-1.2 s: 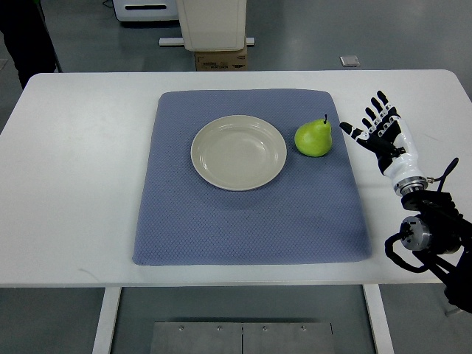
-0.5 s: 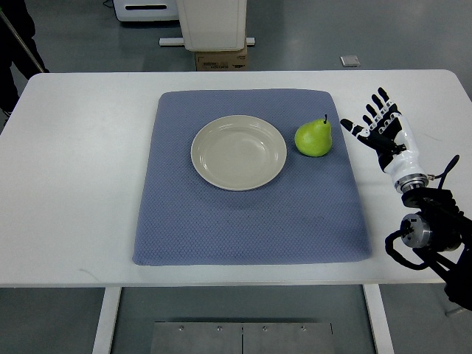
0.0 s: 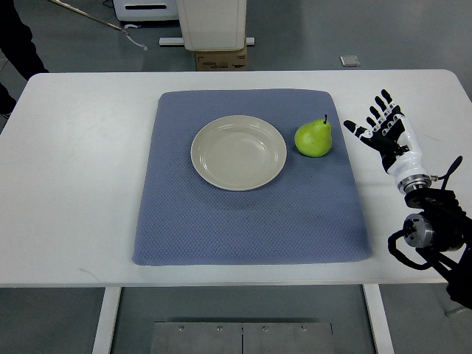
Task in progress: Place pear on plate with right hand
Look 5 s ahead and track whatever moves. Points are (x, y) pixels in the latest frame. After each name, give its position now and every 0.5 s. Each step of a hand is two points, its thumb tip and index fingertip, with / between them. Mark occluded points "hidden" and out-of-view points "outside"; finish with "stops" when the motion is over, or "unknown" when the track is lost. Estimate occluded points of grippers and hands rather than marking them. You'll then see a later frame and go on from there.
green pear: (313, 138) (313, 138) (313, 138) (313, 138) (313, 138) (313, 138) (313, 138) (313, 137) (310, 131) (307, 116) (301, 98)
black and white robot hand: (345, 122)/(383, 91) (349, 119)/(389, 87) (336, 121)/(375, 87) (312, 133)/(348, 91) (302, 141)/(336, 96) (299, 147)/(333, 98) (297, 153)/(329, 104) (296, 154)/(321, 113) (295, 143)/(311, 114) (291, 128)/(307, 98) (286, 111)/(301, 79)

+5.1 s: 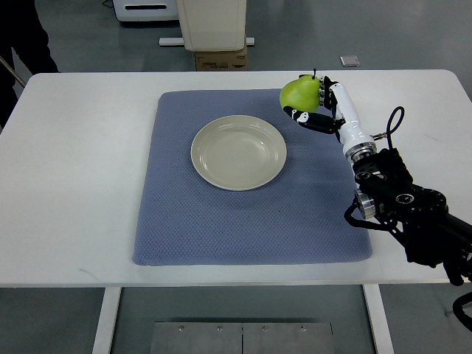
green pear: (300, 94) (285, 112) (271, 130) (256, 148) (259, 145) (263, 142) stops
black and white robot hand: (285, 108)/(300, 76) (271, 127)/(283, 93) (258, 145)/(265, 111) (244, 164)/(248, 128) (245, 165)/(254, 116) (246, 166)/(261, 104) (245, 163)/(259, 99) (248, 157)/(264, 94) (270, 144)/(290, 85) (289, 135)/(316, 88) (300, 127)/(333, 93)

